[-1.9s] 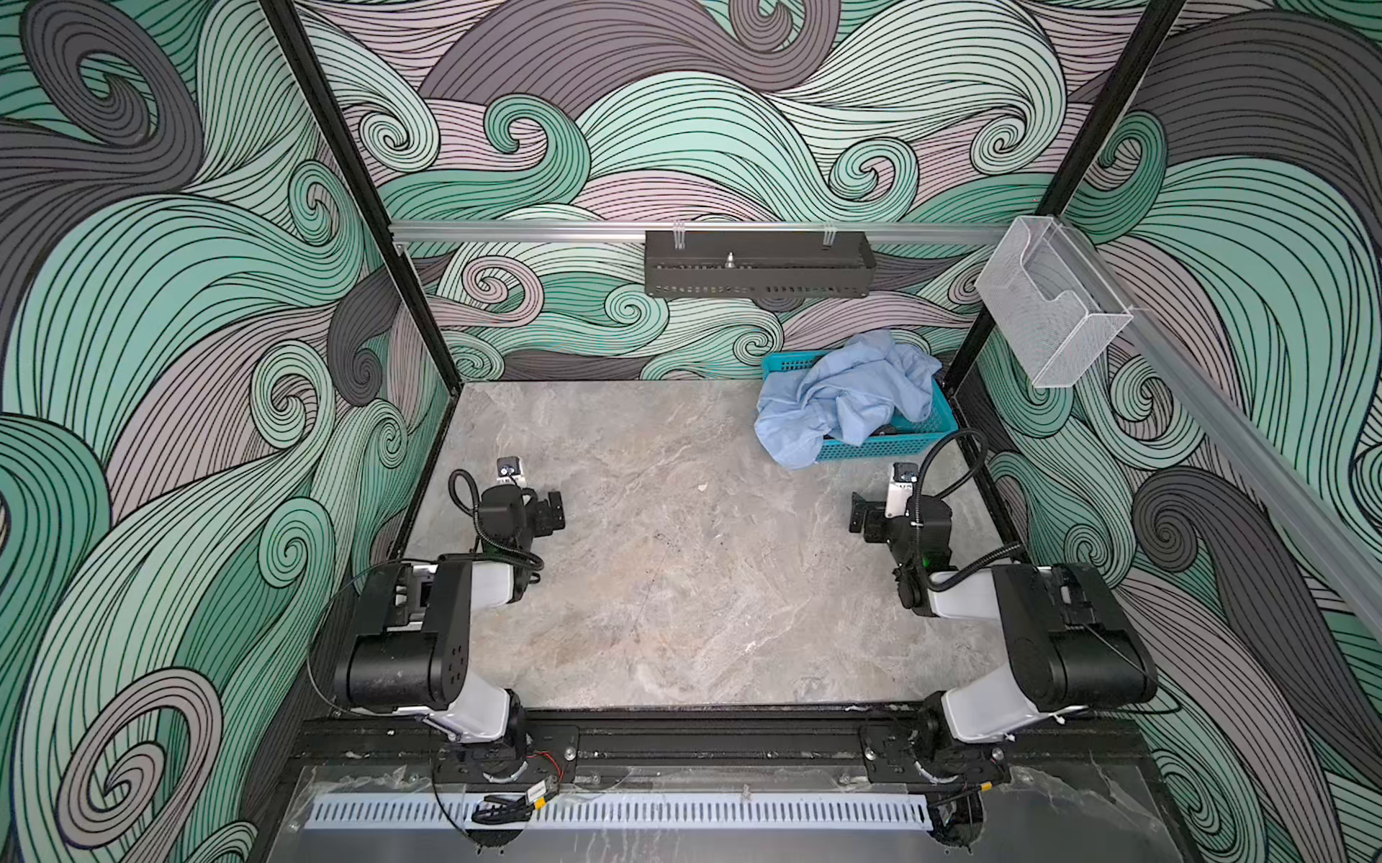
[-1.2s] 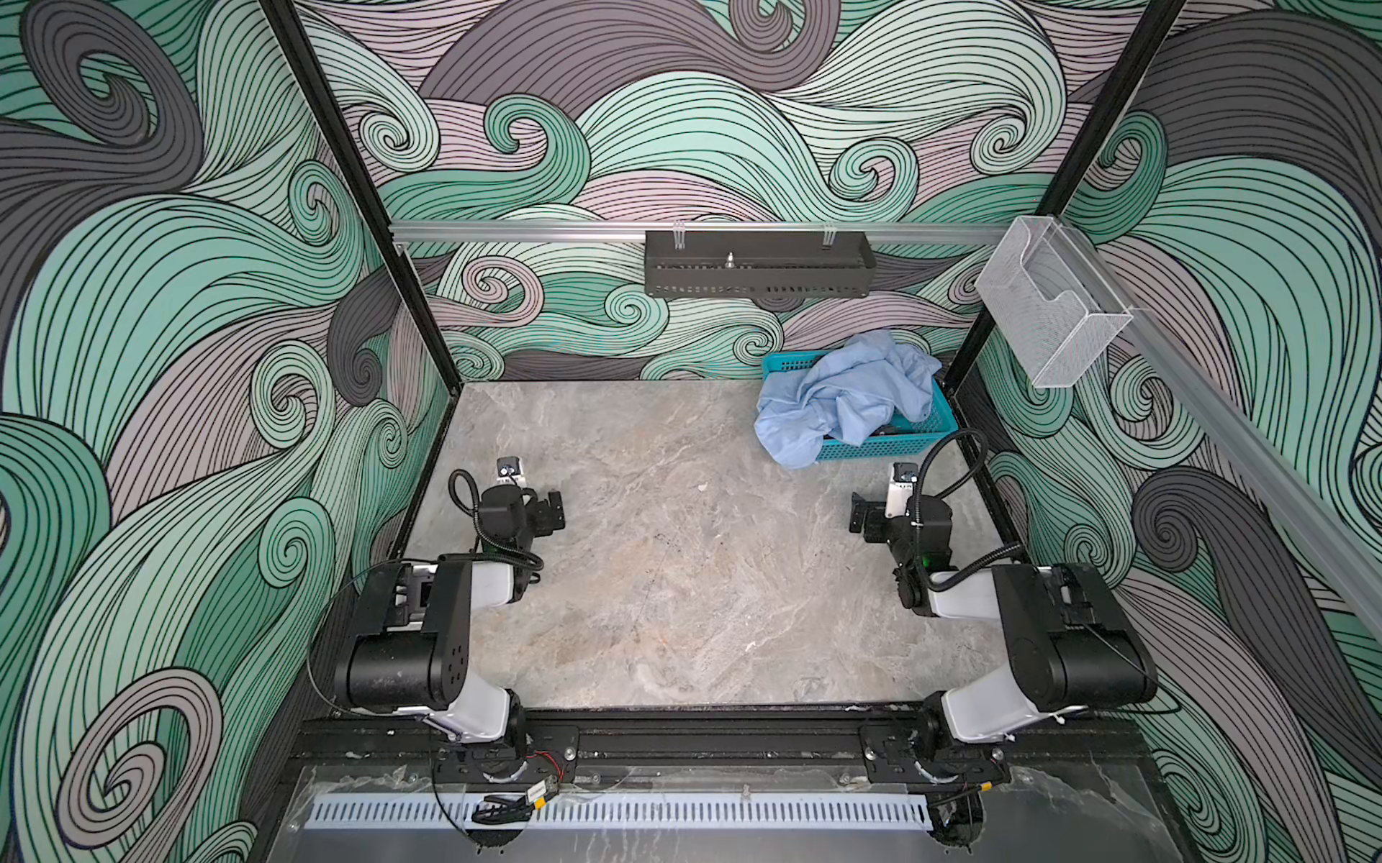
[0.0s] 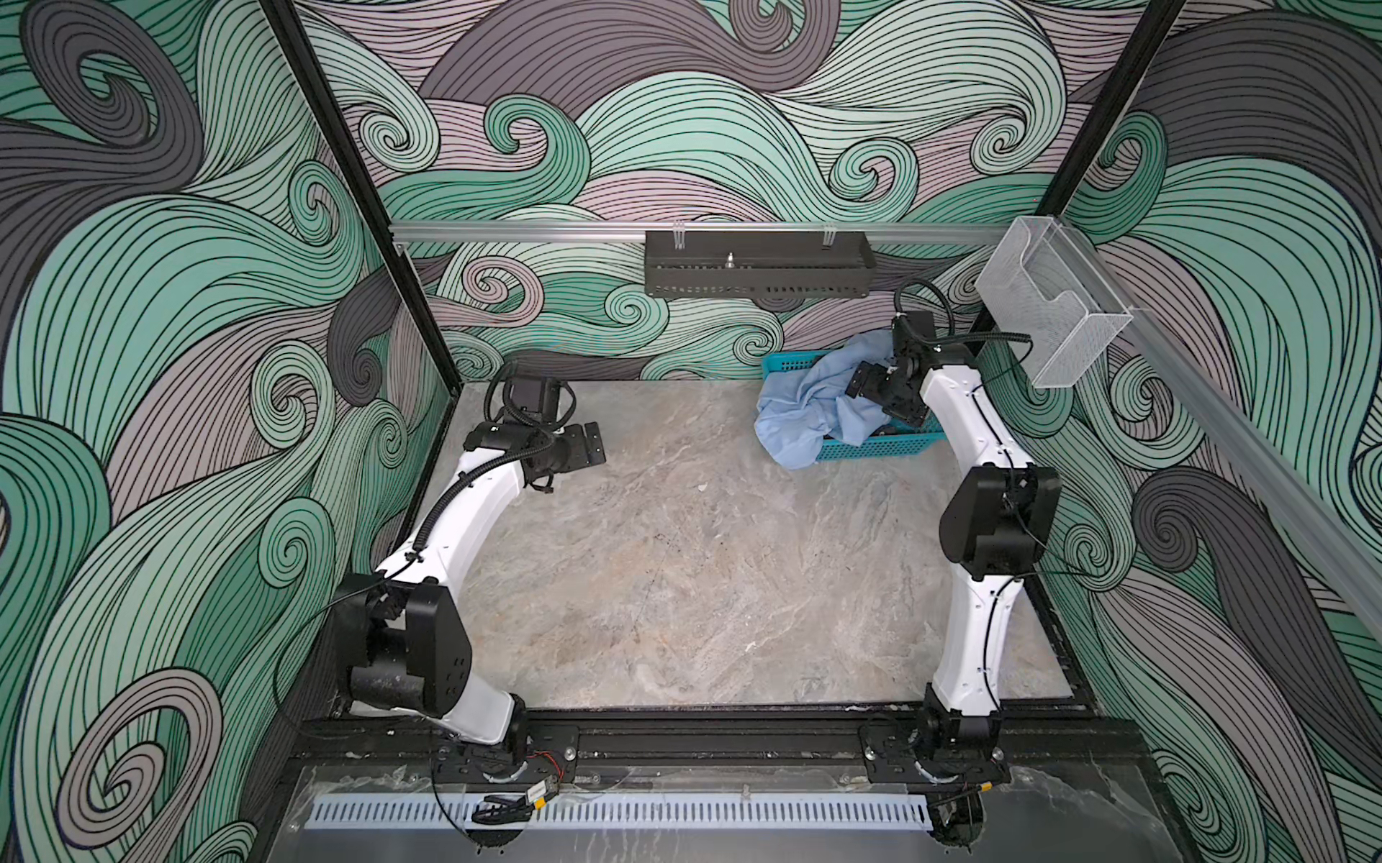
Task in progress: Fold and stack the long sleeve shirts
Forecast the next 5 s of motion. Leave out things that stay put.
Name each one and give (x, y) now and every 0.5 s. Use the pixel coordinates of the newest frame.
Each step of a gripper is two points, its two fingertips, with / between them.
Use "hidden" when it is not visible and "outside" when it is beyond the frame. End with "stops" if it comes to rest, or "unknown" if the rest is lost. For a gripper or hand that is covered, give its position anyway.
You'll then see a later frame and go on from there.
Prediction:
light blue long sleeve shirt: (842, 397) (838, 397) (860, 341) (799, 332) (702, 339) (664, 465) (671, 513) (674, 513) (674, 513) (650, 500) (633, 500)
left gripper: (598, 425)/(605, 462) (602, 421)/(609, 455) (588, 424)/(596, 464) (566, 431)/(575, 476) (539, 437)/(551, 484) (532, 444)/(545, 492) (564, 474)/(574, 518) (624, 535)/(638, 571) (630, 558)/(637, 574) (544, 452)/(546, 461) (502, 432)/(504, 441)
right gripper: (862, 367)/(846, 395) (855, 378)/(849, 386) (892, 288)/(887, 296) (826, 248)/(823, 256) (739, 243)/(736, 249) (718, 422)/(714, 430) (772, 482)/(768, 516) (803, 514)/(795, 553) (802, 519)/(792, 557) (780, 499)/(770, 532) (748, 506)/(742, 521)

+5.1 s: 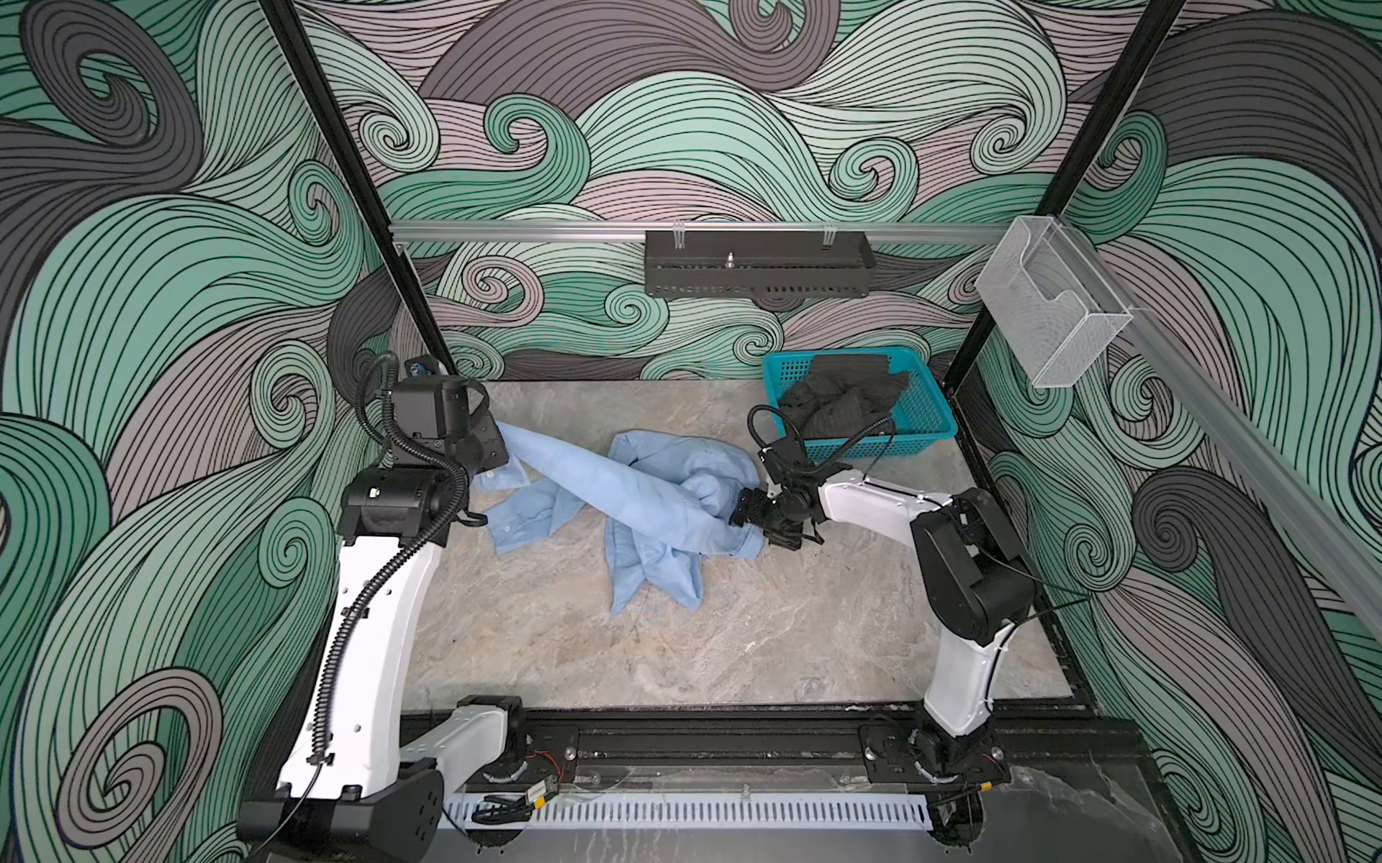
light blue long sleeve shirt: (630, 501) (627, 473) (650, 407) (652, 416) (669, 430) (729, 481) (767, 536) (769, 539) (769, 539) (758, 537) (691, 522)
left gripper: (497, 434)/(499, 442) (483, 400)/(485, 408) (441, 335)/(445, 344) (447, 330)/(451, 339) (486, 412)/(489, 421) (608, 567)/(610, 575) (672, 522)/(676, 558) (688, 497)/(686, 532) (689, 498)/(685, 507) (650, 483)/(646, 490) (527, 546)/(523, 554)
right gripper: (741, 509)/(736, 520) (770, 400)/(767, 409) (815, 349)/(813, 358) (808, 382)/(805, 391) (801, 404)/(799, 413) (851, 491)/(851, 499) (902, 532)/(902, 540) (901, 531)/(901, 540) (901, 531)/(901, 539) (898, 526)/(898, 535) (879, 516)/(879, 524)

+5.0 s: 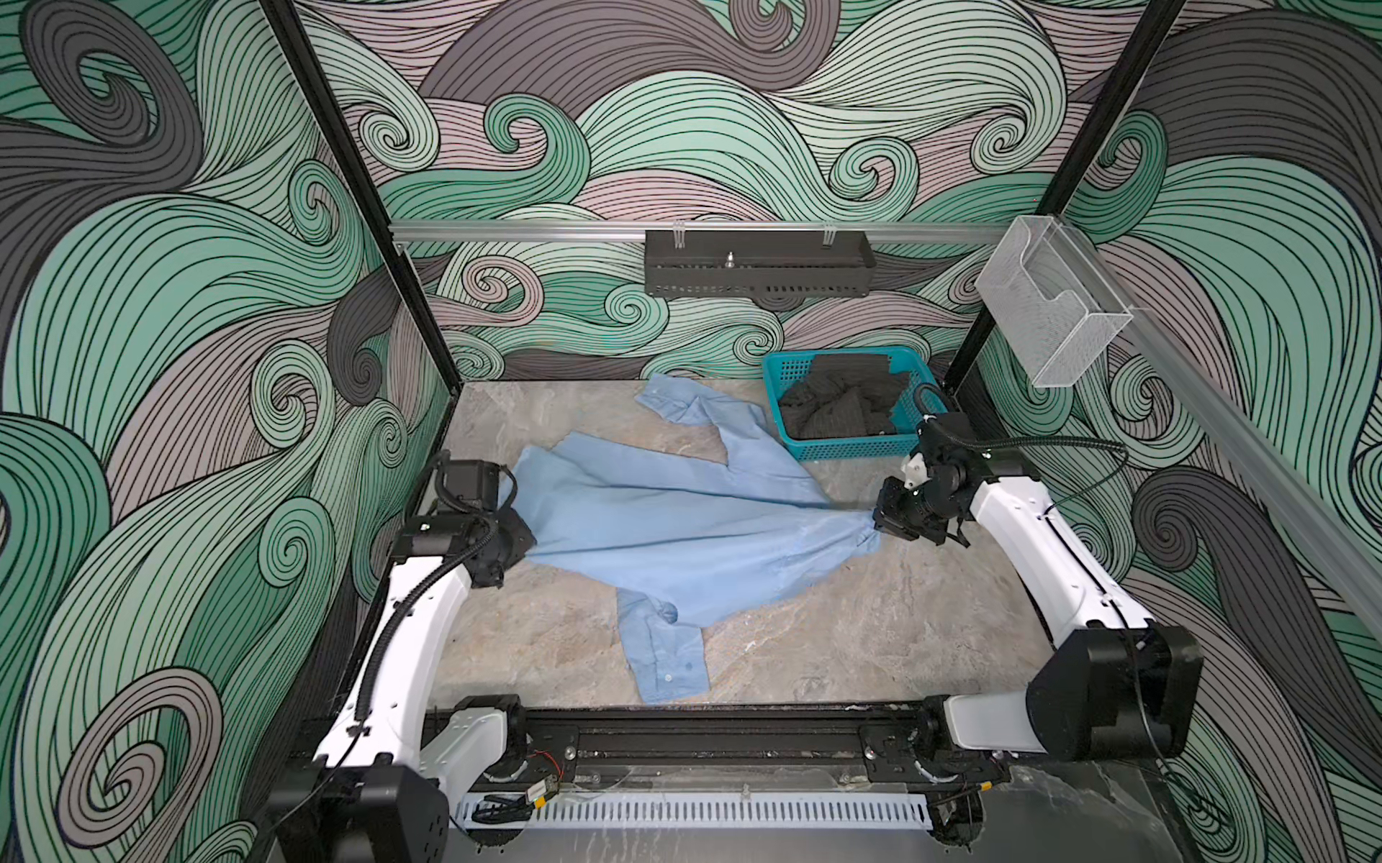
light blue long sleeve shirt: (691, 522) (695, 544) (689, 550) (683, 554) (668, 546) (643, 522) stops
left gripper: (527, 546)/(523, 554) (542, 589)/(538, 598) (574, 523)/(547, 547) (582, 506)/(550, 536) (570, 510)/(543, 538) (551, 485)/(526, 516) (543, 463)/(509, 508) (538, 499)/(500, 546) (525, 508)/(486, 560) (514, 503)/(475, 561) (529, 511)/(492, 559)
right gripper: (879, 516)/(879, 524) (881, 557)/(881, 565) (861, 523)/(858, 548) (836, 523)/(836, 549) (804, 522)/(811, 536) (777, 481)/(782, 494) (783, 493)/(782, 528) (661, 640)/(682, 682) (605, 677)/(626, 717) (622, 677)/(628, 688) (708, 654)/(713, 662)

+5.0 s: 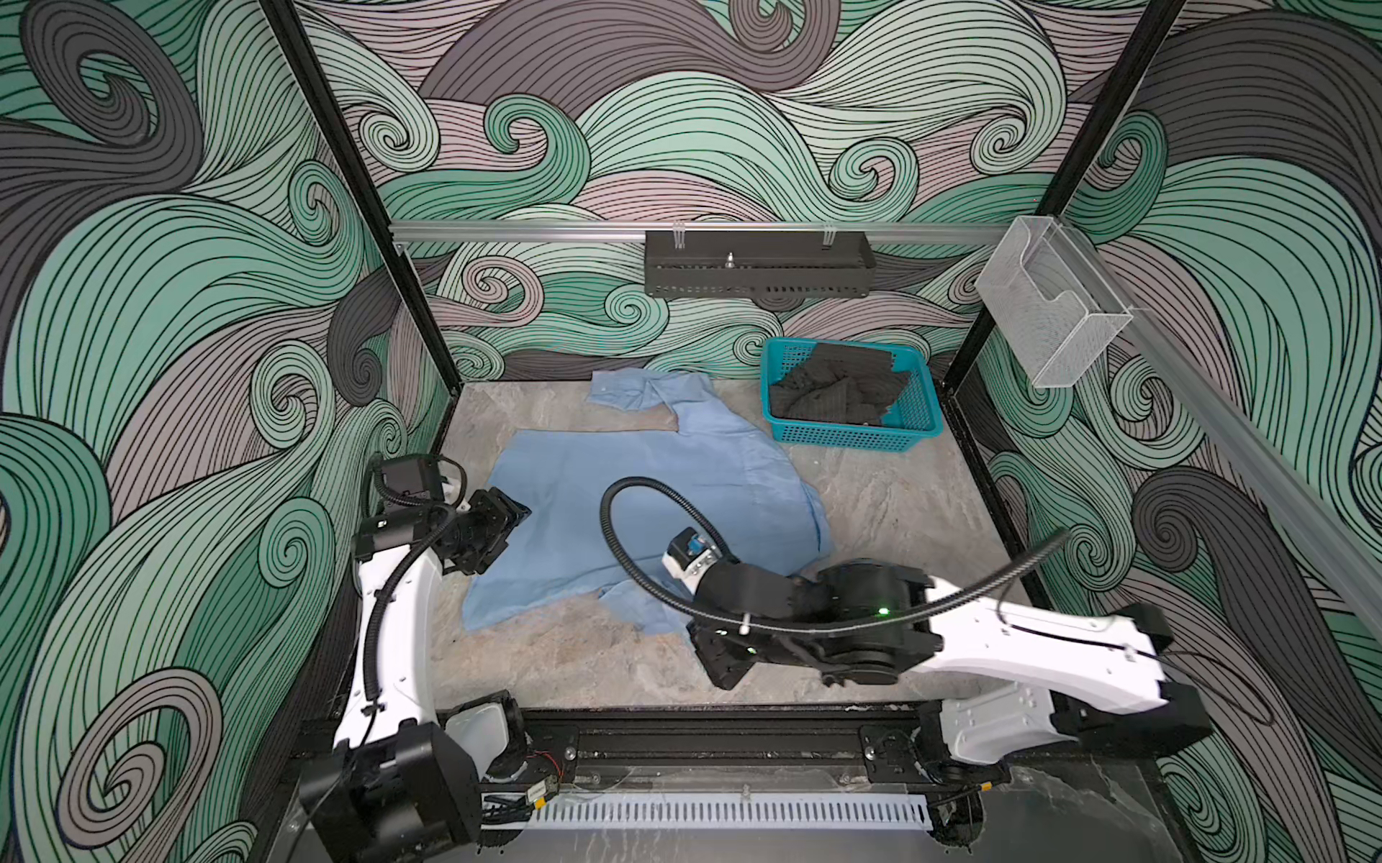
light blue long sleeve shirt: (646, 513) (646, 524) (648, 531) (663, 544) (661, 546) (663, 557) (663, 557) (661, 557) (678, 572) stops
left gripper: (529, 511)/(492, 559) (542, 529)/(505, 572) (544, 529)/(505, 572) (544, 529)/(505, 572) (544, 529)/(505, 572) (544, 531)/(505, 574) (553, 554)/(518, 591) (549, 561)/(516, 595) (544, 565)/(512, 593) (555, 510)/(523, 535) (571, 529)/(541, 552)
right gripper: (708, 654)/(713, 662) (739, 583)/(743, 591) (743, 647)/(747, 656) (816, 671)/(823, 677) (745, 755)/(751, 762) (697, 632)/(713, 675) (773, 572)/(771, 602) (788, 602)/(792, 611) (825, 613)/(831, 624) (809, 518)/(810, 542) (830, 537)/(837, 546)

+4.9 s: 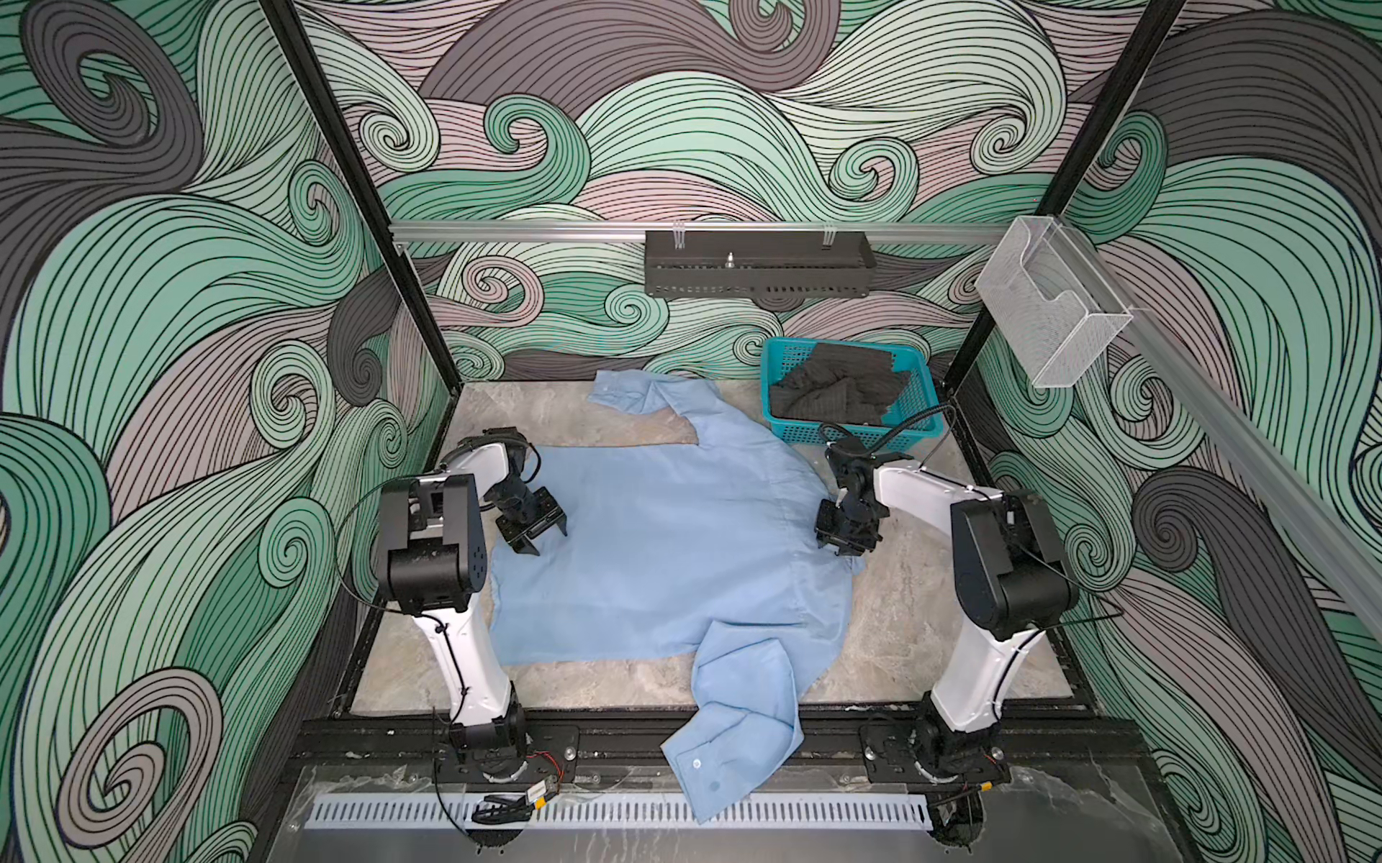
light blue long sleeve shirt: (678, 572) (710, 565) (717, 563) (721, 561) (721, 561) (721, 561) (721, 561) (721, 561) (722, 559) (723, 548) (723, 522)
left gripper: (566, 531)/(536, 554) (594, 520)/(564, 544) (576, 531)/(539, 569) (567, 570)/(525, 624) (566, 622)/(529, 676) (561, 628)/(538, 660) (560, 627)/(546, 646) (561, 622)/(553, 633) (561, 616)/(557, 622) (559, 611)/(555, 617) (568, 567)/(564, 574)
right gripper: (823, 537)/(829, 546) (857, 535)/(866, 546) (867, 500)/(862, 527) (864, 494)/(852, 531) (844, 537)/(834, 575) (826, 585)/(818, 625) (811, 626)/(809, 670) (798, 664)/(804, 711) (795, 688)/(803, 716) (821, 662)/(821, 671) (818, 535)/(818, 544)

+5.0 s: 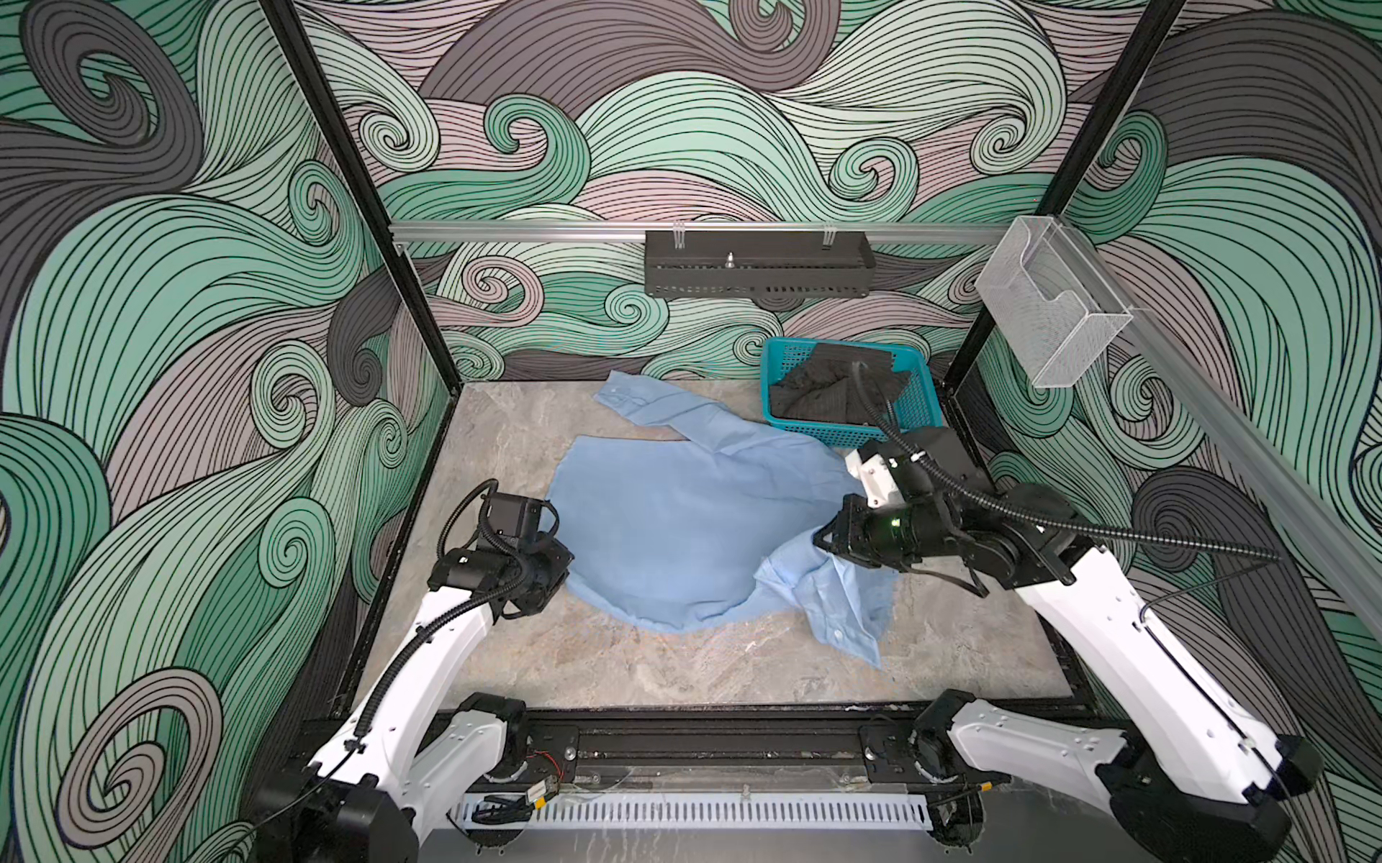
left gripper: (568, 567)/(564, 574) (561, 533)/(557, 539) (569, 522)/(555, 533) (576, 511)/(554, 527) (580, 498)/(552, 519) (581, 483)/(551, 511) (570, 531)/(538, 563) (570, 533)/(540, 561) (562, 533)/(544, 552) stops
right gripper: (818, 535)/(818, 544) (823, 464)/(823, 472) (817, 445)/(820, 455) (812, 426)/(817, 437) (807, 408)/(816, 427) (803, 391)/(816, 423) (868, 488)/(857, 520) (855, 518)/(849, 546) (855, 520)/(847, 549) (852, 526)/(844, 554) (858, 546)/(856, 562)

